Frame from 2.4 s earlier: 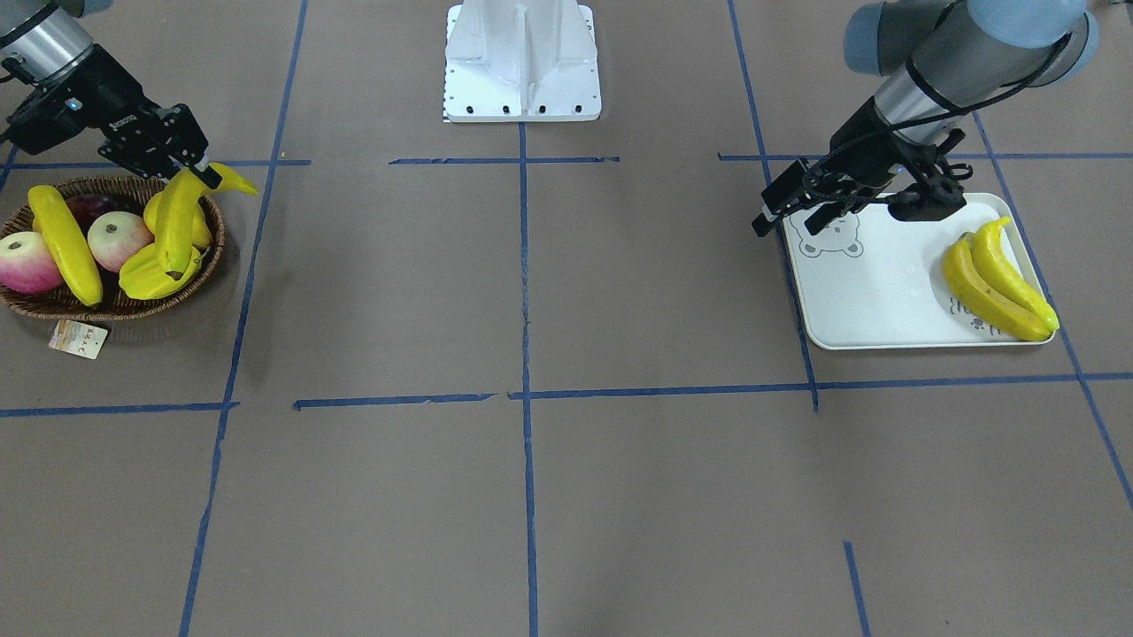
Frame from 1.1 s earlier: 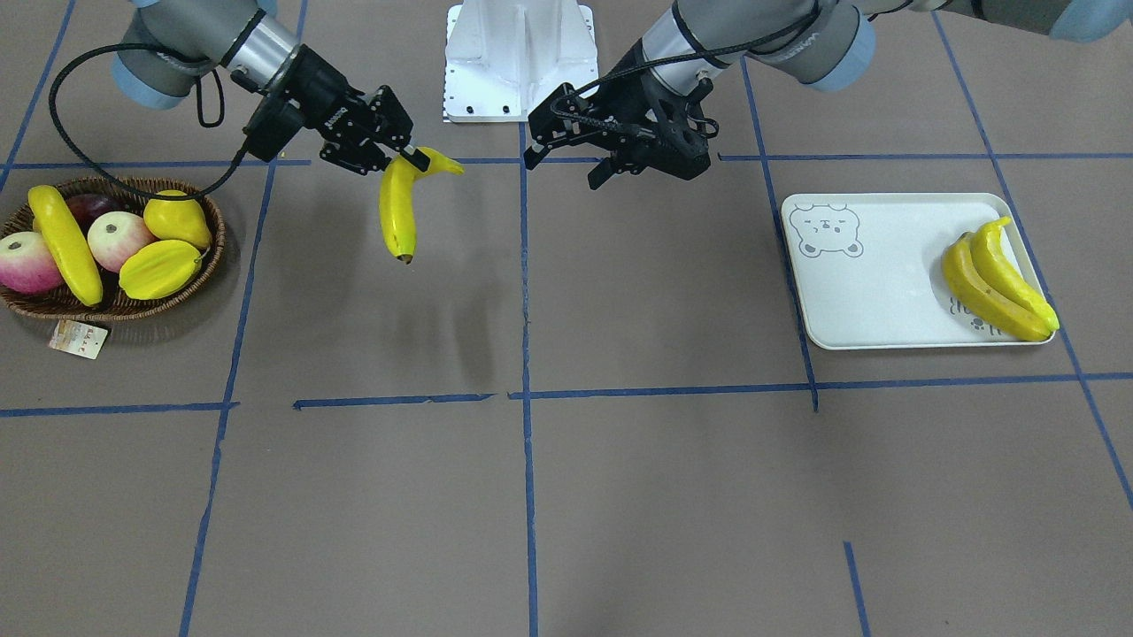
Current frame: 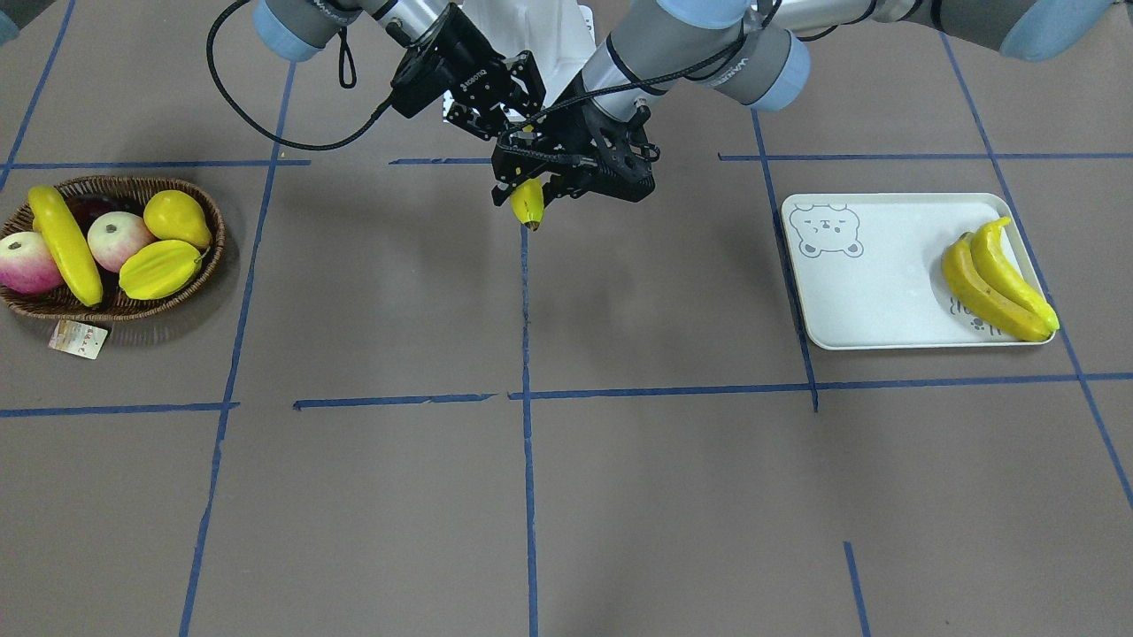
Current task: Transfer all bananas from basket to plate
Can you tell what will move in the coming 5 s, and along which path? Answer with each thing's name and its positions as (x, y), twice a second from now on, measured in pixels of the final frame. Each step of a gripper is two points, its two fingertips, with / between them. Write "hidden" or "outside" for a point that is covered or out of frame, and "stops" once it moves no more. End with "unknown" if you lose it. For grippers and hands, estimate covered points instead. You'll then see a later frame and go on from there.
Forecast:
yellow banana: (528, 175) (547, 182) (595, 200) (706, 238) (812, 242) (888, 252) (936, 266) (943, 282) (942, 296) stops
robot's left gripper: (531, 210)/(494, 202) (527, 210)/(507, 206) (589, 242)/(569, 240) (720, 282)/(703, 288) (869, 280)/(856, 293) (954, 274)/(944, 289) (974, 297)/(966, 311) (995, 301)/(978, 329) (989, 271)/(959, 307) (902, 242)/(863, 268) (853, 236)/(809, 257)
robot's right gripper: (552, 135)/(532, 148) (554, 135)/(520, 155) (536, 107)/(481, 132) (483, 123)/(422, 132) (431, 150)/(367, 149) (390, 153)/(320, 148) (362, 158)/(289, 155) (353, 161)/(279, 158) (278, 154)/(200, 153) (195, 153)/(115, 161) (123, 176)/(41, 193)

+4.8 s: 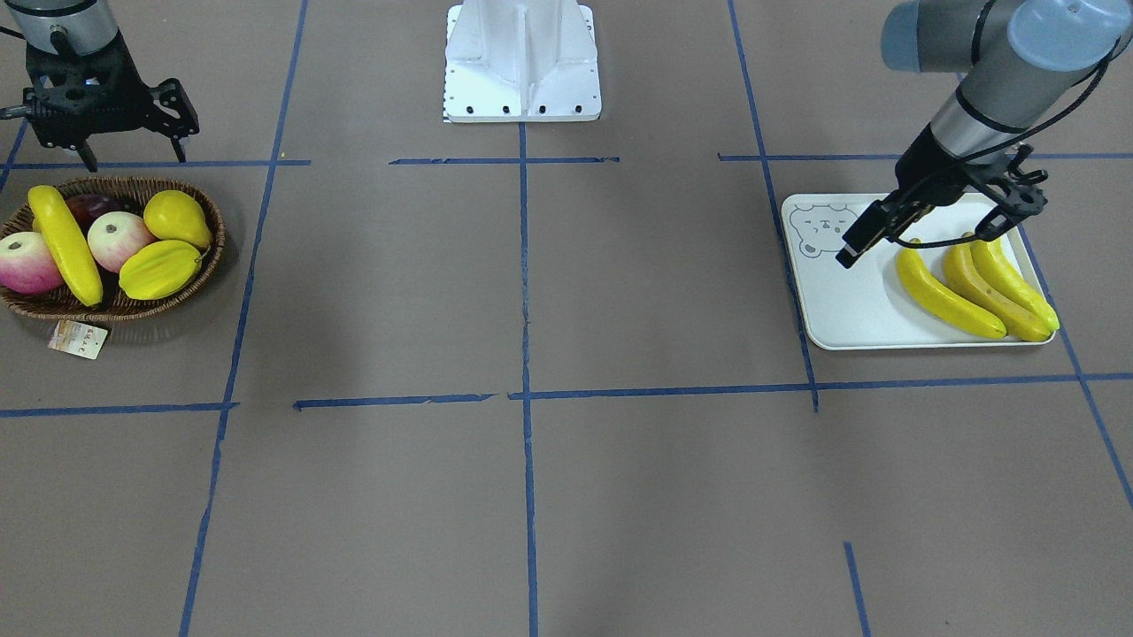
yellow banana: (65, 242) (65, 242) (65, 242) (65, 242) (68, 245) (100, 244) (140, 242) (212, 232) (332, 208) (477, 175) (515, 165)
robot's left gripper: (865, 238)/(822, 260) (849, 235)/(805, 255) (848, 234)/(804, 254) (848, 234)/(804, 254) (848, 233)/(803, 253) (842, 233)/(797, 252) (799, 234)/(750, 246) (731, 221)/(676, 222) (664, 197)/(608, 196) (611, 181)/(554, 179) (577, 181)/(520, 181)
robot's right gripper: (154, 167)/(72, 180) (108, 191)/(29, 212) (97, 205)/(25, 229) (76, 213)/(20, 230) (68, 218)/(38, 228) (91, 197)/(61, 209) (159, 202)/(130, 215) (267, 186)/(243, 201) (394, 165)/(373, 180) (498, 141)/(478, 158) (547, 130)/(528, 147)

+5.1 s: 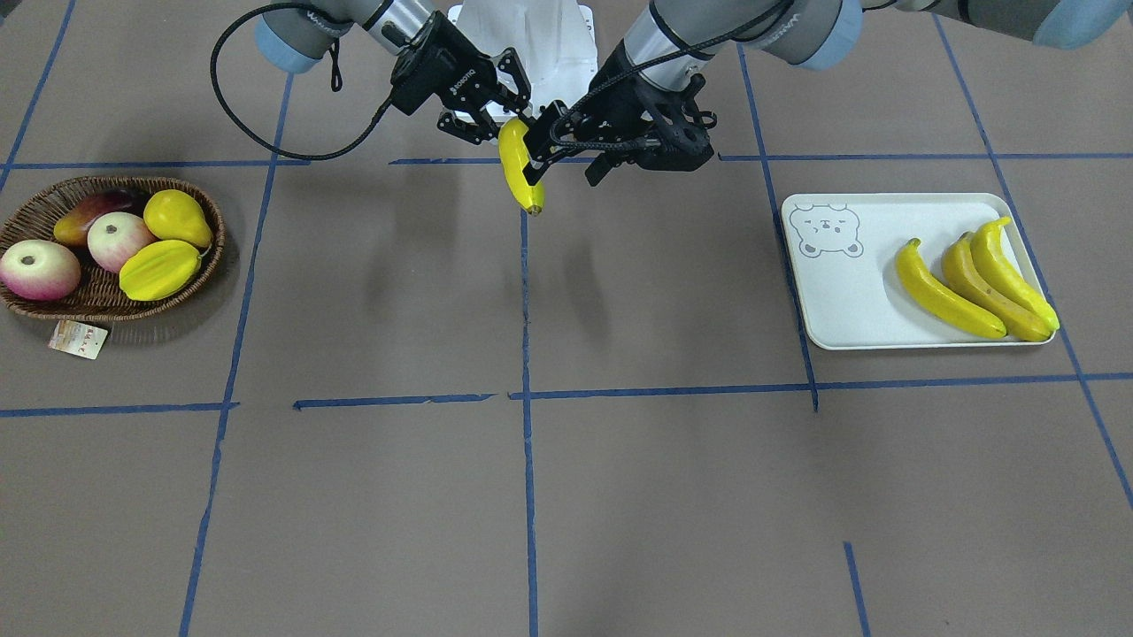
yellow banana: (519, 165) (531, 161) (534, 161) (544, 166) (592, 194) (640, 222) (710, 247) (808, 267) (884, 288) (904, 295) (910, 297)
robot's left gripper: (574, 180)/(517, 180) (556, 181)/(500, 181) (540, 185)/(507, 186) (536, 186)/(512, 186) (549, 193)/(526, 194) (630, 244)/(609, 250) (719, 275)/(698, 286) (839, 288)/(823, 304) (915, 297)/(904, 315) (936, 317)/(927, 335) (979, 281)/(952, 318)
robot's right gripper: (548, 129)/(529, 146) (551, 127)/(532, 145) (552, 127)/(532, 144) (559, 120)/(530, 145) (552, 117)/(506, 155) (521, 144)/(472, 174) (478, 147)/(421, 166) (399, 178)/(334, 190) (329, 187)/(260, 199) (317, 185)/(248, 198) (303, 185)/(233, 198)

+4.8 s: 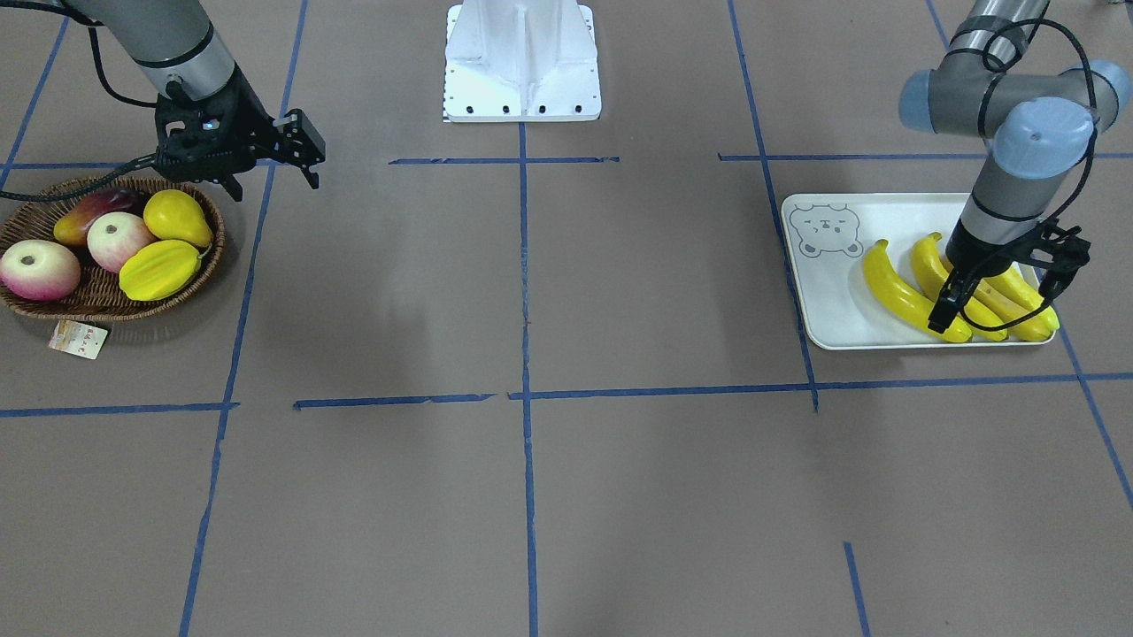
robot's left gripper: (952, 300)/(934, 329) (1013, 268)/(980, 301) (1091, 248)/(1040, 265) outside/(1100, 229) outside/(1123, 192) outside/(1130, 179) outside outside outside outside outside
robot's right gripper: (314, 184)/(245, 196) (264, 190)/(190, 204) (123, 199)/(40, 218) outside outside outside outside outside stops

